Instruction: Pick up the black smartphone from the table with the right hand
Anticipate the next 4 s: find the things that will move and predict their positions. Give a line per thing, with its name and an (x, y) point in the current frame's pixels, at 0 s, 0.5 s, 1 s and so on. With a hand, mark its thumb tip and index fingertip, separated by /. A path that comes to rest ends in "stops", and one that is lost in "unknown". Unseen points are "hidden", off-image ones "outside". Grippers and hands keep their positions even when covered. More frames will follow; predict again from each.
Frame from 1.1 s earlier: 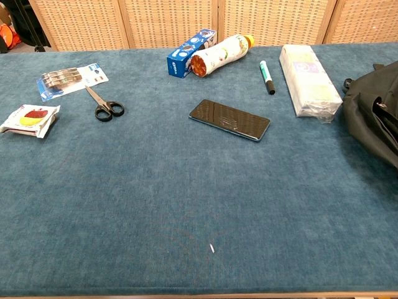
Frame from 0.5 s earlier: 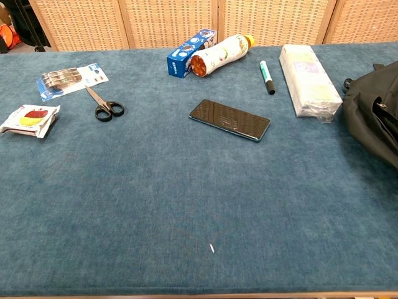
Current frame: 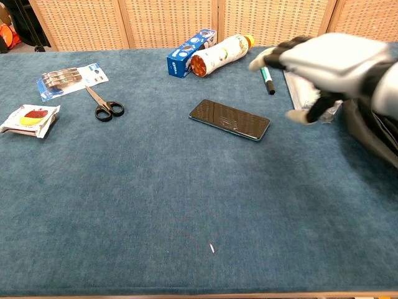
black and teal smartphone: (229, 120) (229, 120) (229, 120) (229, 119) (228, 119) (236, 107) (241, 107) (251, 111) (251, 111)
white robot hand: (287, 114)/(251, 68) (235, 131)/(207, 93) (227, 138)/(206, 103) (227, 134)/(208, 104) (228, 133)/(210, 108) (234, 120)/(217, 97) (237, 108)/(224, 89) (271, 93)/(261, 75) (285, 93)/(259, 38)

